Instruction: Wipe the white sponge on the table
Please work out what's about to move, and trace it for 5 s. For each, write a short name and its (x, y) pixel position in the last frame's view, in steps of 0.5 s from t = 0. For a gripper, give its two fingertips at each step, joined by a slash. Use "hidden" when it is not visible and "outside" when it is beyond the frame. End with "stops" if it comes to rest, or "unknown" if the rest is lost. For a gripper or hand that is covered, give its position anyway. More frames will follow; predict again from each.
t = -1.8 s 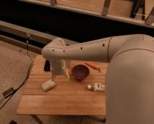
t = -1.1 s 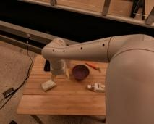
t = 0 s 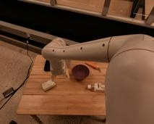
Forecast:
robot's right gripper: (54, 82)/(69, 80) (55, 82)/(70, 80) (52, 84)/(65, 78) (47, 86)/(58, 78) (43, 88)/(54, 80) (41, 91)/(51, 83) (40, 90)/(51, 82) (40, 89)/(50, 80) (40, 88)/(50, 79) (40, 91)/(50, 82) (41, 95)/(50, 84)

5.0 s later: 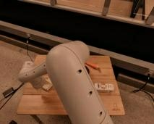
white sponge: (48, 85) (48, 85) (48, 85) (49, 86) (49, 85) (50, 85) (52, 83) (53, 82) hidden hidden hidden
robot's right gripper: (41, 95)/(50, 84) (40, 95)/(49, 84) (41, 95)/(50, 84) (43, 93)/(49, 85) (46, 89)/(47, 87) (47, 88)/(47, 87) (49, 86)/(50, 85) (52, 82)/(52, 82) (49, 80)/(50, 80) (44, 84)/(44, 83) (46, 91)/(46, 90)

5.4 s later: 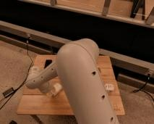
white sponge: (56, 89) (58, 86) (59, 83) hidden (48, 85) (48, 90) (55, 92) hidden hidden hidden hidden
robot's right gripper: (53, 93)/(54, 93) (58, 89)/(59, 88) (56, 85)/(57, 84) (47, 84)/(48, 83) (43, 89)/(44, 88) (45, 95)/(45, 94) (52, 97)/(53, 96) (59, 93)/(60, 93) (60, 85)/(61, 84) (54, 82)/(54, 81) (46, 84)/(46, 84)

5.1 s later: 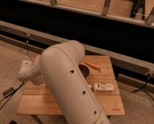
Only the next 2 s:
robot's right gripper: (45, 85)/(46, 84) (47, 93)/(48, 92) (56, 95)/(57, 94) (58, 93)/(59, 92) (56, 92)/(61, 87)

